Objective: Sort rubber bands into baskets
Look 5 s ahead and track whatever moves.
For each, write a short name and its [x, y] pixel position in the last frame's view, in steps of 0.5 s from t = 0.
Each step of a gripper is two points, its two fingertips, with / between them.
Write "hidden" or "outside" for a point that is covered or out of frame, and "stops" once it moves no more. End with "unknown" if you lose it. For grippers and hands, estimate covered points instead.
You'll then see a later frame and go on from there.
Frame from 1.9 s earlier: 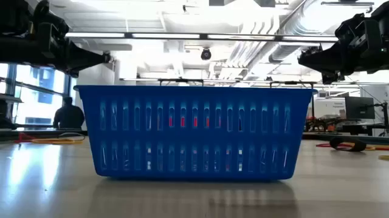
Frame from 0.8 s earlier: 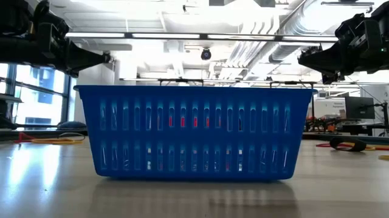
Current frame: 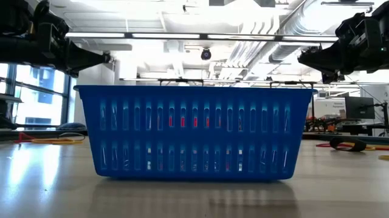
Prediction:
robot's right gripper: [299, 60]/[299, 60] [297, 54]/[297, 54] [291, 50]/[291, 50] [270, 62]/[270, 62] [258, 99]/[258, 99] [248, 113]/[251, 113] [246, 125]/[247, 123] [245, 125]/[248, 121] [246, 132]/[248, 131] [247, 139]/[249, 137] [246, 137]/[246, 137]

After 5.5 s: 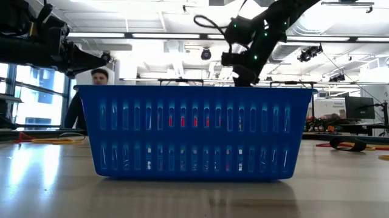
robot's left gripper: [106, 63]/[106, 63] [107, 70]/[107, 70] [109, 75]/[109, 75] stops
robot's right gripper: [231, 105]/[231, 105] [252, 116]/[252, 116] [246, 124]/[247, 123] [245, 136]/[246, 134] [245, 143]/[246, 142] [245, 143]/[245, 143] [245, 144]/[246, 143] [247, 144]/[247, 144] [247, 132]/[247, 132] [230, 106]/[230, 106] [197, 91]/[197, 91]

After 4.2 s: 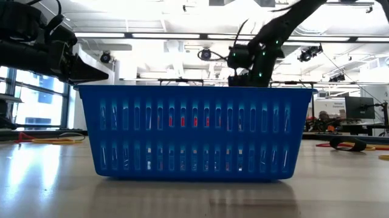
robot's left gripper: [108, 77]/[108, 77] [108, 77]/[108, 77] [108, 77]/[108, 77] [108, 77]/[108, 77] [108, 77]/[108, 77] [108, 77]/[108, 77] [108, 77]/[108, 77] [108, 78]/[108, 78] [108, 79]/[108, 79] [108, 82]/[108, 82] [109, 89]/[109, 89]
robot's right gripper: [245, 122]/[245, 122] [215, 99]/[215, 99] [194, 97]/[194, 97] [193, 117]/[193, 117] [197, 136]/[197, 136] [199, 137]/[200, 138] [191, 116]/[191, 116] [180, 99]/[180, 99] [202, 96]/[202, 96] [217, 97]/[217, 97] [218, 98]/[218, 98]

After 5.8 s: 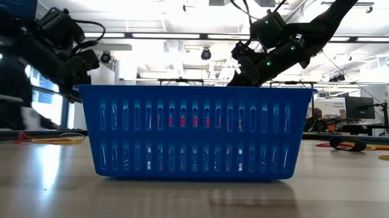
robot's left gripper: [106, 107]/[106, 107] [113, 109]/[113, 109] [125, 118]/[127, 117] [129, 130]/[132, 131] [136, 131]/[141, 132] [136, 137]/[140, 138] [143, 129]/[143, 129] [169, 85]/[169, 85] [185, 101]/[185, 101] [186, 123]/[186, 123] [187, 123]/[186, 123]
robot's right gripper: [217, 97]/[217, 97] [219, 100]/[219, 100] [220, 102]/[220, 102] [220, 102]/[220, 102] [220, 102]/[220, 102] [220, 102]/[220, 102] [220, 102]/[220, 102] [222, 104]/[222, 104] stops

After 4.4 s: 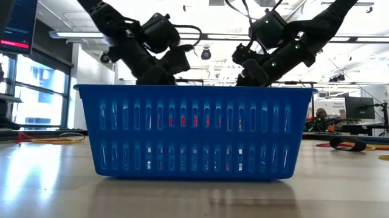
robot's left gripper: [188, 119]/[188, 119] [187, 123]/[187, 123] [188, 123]/[186, 123] [193, 95]/[191, 94] [172, 78]/[170, 76] [162, 82]/[159, 79] [159, 81]/[156, 78] [157, 88]/[156, 85] [156, 89]/[155, 86] [155, 92]/[155, 89] [142, 113]/[143, 111]
robot's right gripper: [222, 104]/[222, 104] [222, 105]/[222, 105] [222, 105]/[222, 105] [223, 106]/[223, 106] [210, 103]/[210, 103] [205, 117]/[205, 117] [189, 116]/[189, 116] [201, 119]/[201, 119] [183, 121]/[183, 121] [186, 121]/[186, 121] [183, 99]/[183, 99]

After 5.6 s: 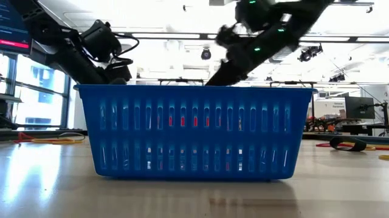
robot's left gripper: [130, 123]/[134, 122] [127, 124]/[132, 123] [122, 133]/[129, 135] [125, 140]/[129, 141] [137, 126]/[138, 126] [164, 92]/[164, 92] [176, 67]/[176, 67] [183, 75]/[183, 75] [191, 94]/[191, 94] stops
robot's right gripper: [205, 88]/[205, 88] [220, 83]/[220, 83] [218, 78]/[218, 78] stops

